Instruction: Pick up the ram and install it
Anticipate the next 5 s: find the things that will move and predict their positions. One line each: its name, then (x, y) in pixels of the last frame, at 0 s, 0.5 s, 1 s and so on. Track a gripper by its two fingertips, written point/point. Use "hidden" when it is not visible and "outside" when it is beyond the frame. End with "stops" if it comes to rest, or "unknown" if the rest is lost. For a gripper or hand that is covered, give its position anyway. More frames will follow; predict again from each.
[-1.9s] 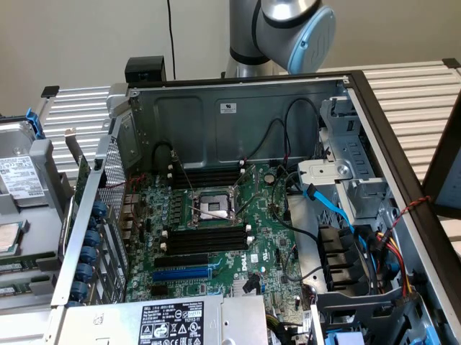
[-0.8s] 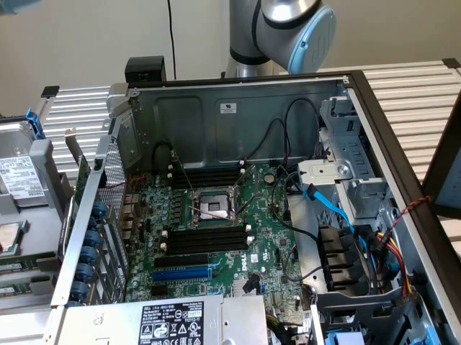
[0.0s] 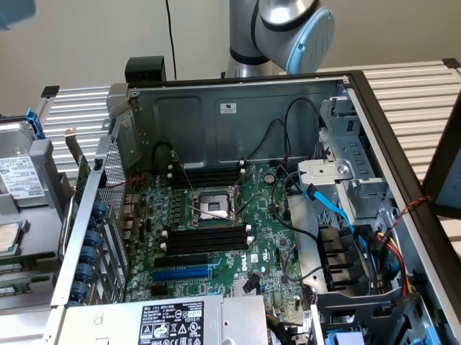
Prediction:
black robot gripper: outside outside outside (1, 277)/(5, 265) (1, 278)/(5, 267) (1, 280)/(4, 269) (2, 282)/(5, 271) (4, 284)/(7, 273) (4, 285)/(7, 275) (3, 284)/(6, 274) (1, 281)/(4, 271)

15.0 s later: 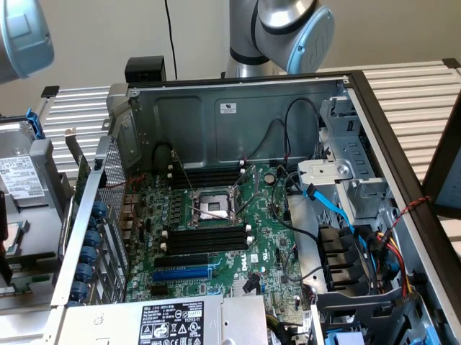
green RAM stick: (6, 288) (6, 288) (6, 288) (6, 288) (6, 288) (6, 288) (6, 288) (4, 283) (1, 274) (0, 263) (0, 250)
black robot gripper: (4, 284)/(6, 278) (4, 284)/(5, 279) (3, 285)/(5, 279) (2, 285)/(4, 280) (2, 285)/(4, 280) (2, 285)/(4, 280) (2, 285)/(4, 280) (1, 280)/(2, 275) (0, 273)/(0, 268) outside outside

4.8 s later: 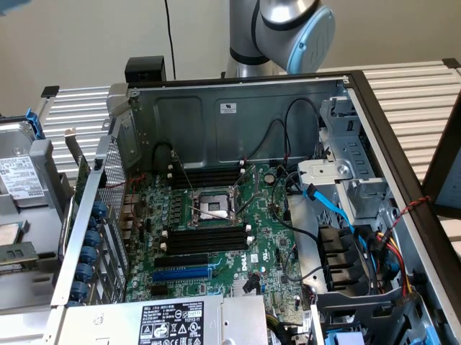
green RAM stick: (0, 255) (0, 241) (0, 230) (0, 219) (0, 212) (0, 204) (0, 195) (0, 188) (0, 187) (0, 183) (0, 176)

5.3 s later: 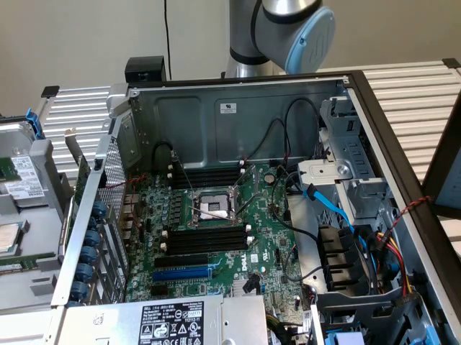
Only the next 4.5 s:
green RAM stick: (0, 170) (0, 164) (0, 159) (2, 155) (10, 146) (20, 137) (32, 134) (44, 130) (55, 127) (67, 123)
black robot gripper: outside outside outside (0, 149)/(1, 144) (5, 142)/(7, 137) (12, 134)/(15, 129) (24, 130)/(26, 125) (35, 126)/(38, 121) (47, 122)/(50, 117) (59, 119)/(62, 114)

